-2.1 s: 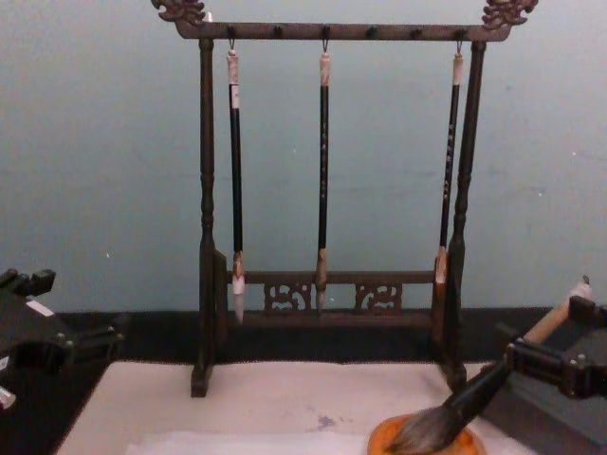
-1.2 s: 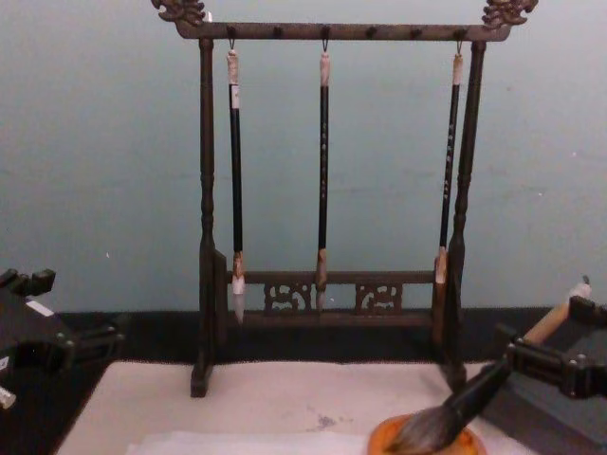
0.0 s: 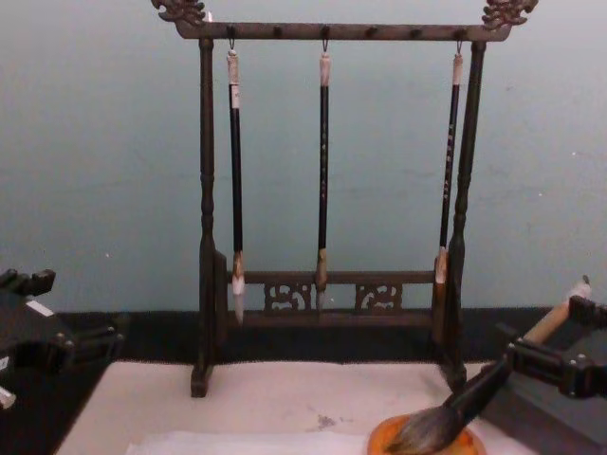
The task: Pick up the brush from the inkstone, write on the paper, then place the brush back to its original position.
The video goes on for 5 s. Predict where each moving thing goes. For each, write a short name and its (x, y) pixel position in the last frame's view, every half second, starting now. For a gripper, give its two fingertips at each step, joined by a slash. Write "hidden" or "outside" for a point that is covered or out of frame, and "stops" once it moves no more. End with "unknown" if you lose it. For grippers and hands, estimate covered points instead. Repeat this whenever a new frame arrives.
robot's right gripper: (501, 328)/(573, 298) (502, 325)/(574, 296) (551, 291)/outside outside outside (583, 287)/outside (537, 269)/(579, 314) (530, 272)/(572, 317) (529, 277)/(570, 323) (532, 282)/(564, 316) (544, 293)/(556, 306)

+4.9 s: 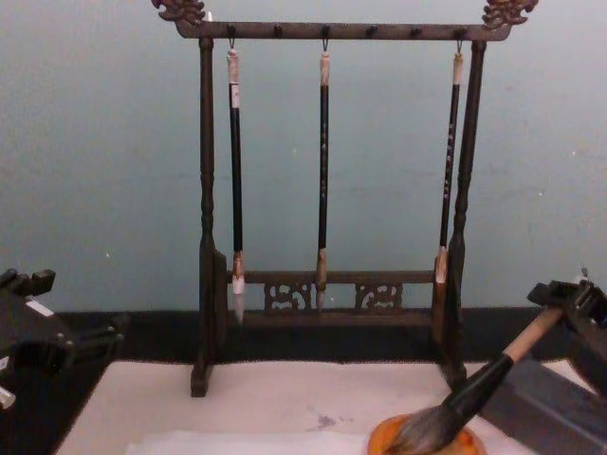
large calligraphy brush with wooden handle: (487, 374) (487, 373) (489, 362) (486, 345) (468, 307) (446, 276) (406, 275) (370, 317) (349, 377) (381, 384) (403, 371)
robot's right gripper: (542, 291)/(557, 307) (547, 295)/(555, 304) (543, 281)/(551, 291) (542, 242)/(550, 252) (529, 191)/(536, 201) (477, 132)/(487, 138) (409, 121)/(421, 123) (366, 169)/(378, 171) (352, 236)/(364, 239) (392, 243)/(403, 246) (415, 230)/(426, 232)

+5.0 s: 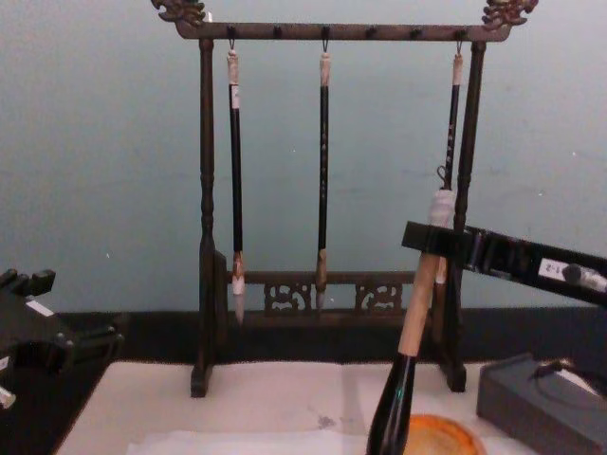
large calligraphy brush with wooden handle: (403, 371) (365, 339) (370, 350) (375, 360) (380, 367) (380, 359) (378, 349) (389, 337) (408, 319) (451, 309) (516, 316)
robot's right gripper: (415, 230)/(426, 232) (376, 192)/(388, 195) (324, 239)/(337, 241) (363, 257)/(375, 258) (395, 233)/(407, 235) (393, 225)/(405, 227) (396, 213)/(407, 218) (414, 202)/(424, 208) (431, 183)/(441, 189) (493, 174)/(502, 183) (585, 211)/(591, 223)

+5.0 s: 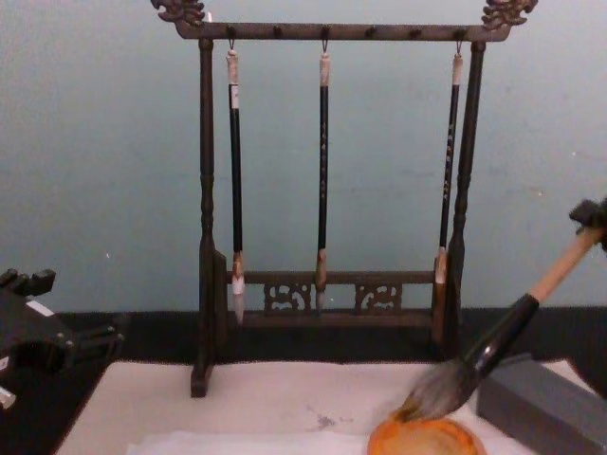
large calligraphy brush with wooden handle: (516, 316) (506, 348) (502, 368) (502, 372) (499, 371) (498, 366) (499, 367) (502, 377) (504, 382) (504, 385) (506, 388)
robot's right gripper: (585, 211)/(591, 223) (591, 268)/(593, 282) (587, 303)/(591, 316) (584, 305)/(588, 318) (579, 299)/(583, 311) (578, 290)/(582, 303) (583, 290)/(588, 303) (584, 302)/(588, 315) (585, 303)/(590, 316) (578, 290)/(592, 325) (573, 276)/(598, 339)

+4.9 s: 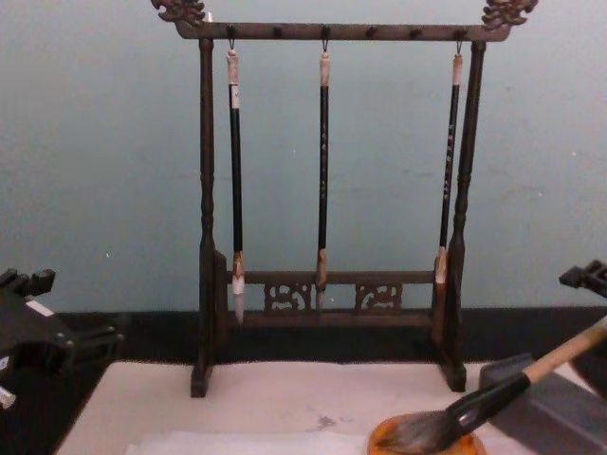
robot's right gripper: (574, 278)/(597, 338) (574, 282)/(603, 347) outside (534, 292)/outside (494, 374)/(574, 345) (502, 376)/(581, 348) stops

